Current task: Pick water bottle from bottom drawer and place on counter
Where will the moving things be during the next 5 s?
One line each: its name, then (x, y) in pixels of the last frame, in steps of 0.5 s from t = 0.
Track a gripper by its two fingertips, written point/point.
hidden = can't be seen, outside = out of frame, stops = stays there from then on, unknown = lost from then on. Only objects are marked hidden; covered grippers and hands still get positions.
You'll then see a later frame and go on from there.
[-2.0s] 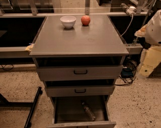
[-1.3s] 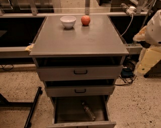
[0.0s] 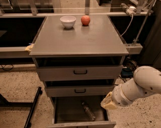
robot gripper with yellow fingers: (101, 104)/(102, 106) (101, 104)/(102, 107) (100, 100)/(100, 102) (98, 96)/(99, 98) (98, 101)/(99, 103) (98, 106)/(98, 108) (95, 109)/(96, 111) (94, 111)/(94, 113) (92, 110)/(92, 112) (88, 108)/(89, 110) (86, 107)/(87, 109)

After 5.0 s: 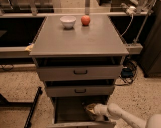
clear plastic water bottle: (89, 111) (89, 111) (89, 111) (89, 111) (89, 111) (89, 111) (90, 112) (90, 111) (91, 111) (93, 112) (95, 111)
robot gripper with yellow fingers: (86, 107)/(87, 109) (87, 106)/(87, 110) (91, 102)/(86, 114) (91, 103)/(86, 114) (91, 104)/(86, 115) (91, 106)/(87, 116) (91, 107)/(87, 115) (91, 107)/(88, 115) (91, 107)/(89, 115) (94, 108)/(92, 115) (95, 107)/(94, 115)

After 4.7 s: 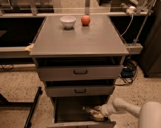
clear plastic water bottle: (94, 112) (95, 111) (96, 110) (96, 109) (93, 109) (92, 109) (93, 106) (95, 100) (104, 84) (114, 67) (116, 58)
robot gripper with yellow fingers: (94, 108)/(93, 115) (95, 107)/(95, 115) (96, 106)/(96, 114) (95, 104)/(96, 112) (92, 104)/(94, 114) (91, 103)/(93, 114) (92, 100)/(94, 111) (95, 93)/(96, 105) (104, 77)/(105, 90) (115, 59)/(115, 74) (118, 50)/(118, 65)

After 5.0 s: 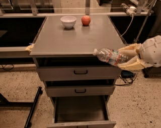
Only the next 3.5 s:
clear plastic water bottle: (116, 58) (108, 47) (95, 39) (91, 35) (89, 33) (90, 34) (92, 39) (95, 45)
robot gripper with yellow fingers: (118, 50)/(118, 65) (109, 39)/(108, 51) (96, 32)/(96, 43) (91, 29)/(92, 39) (90, 27)/(91, 37) (90, 27)/(91, 37) (91, 25)/(94, 41) (93, 21)/(96, 44)

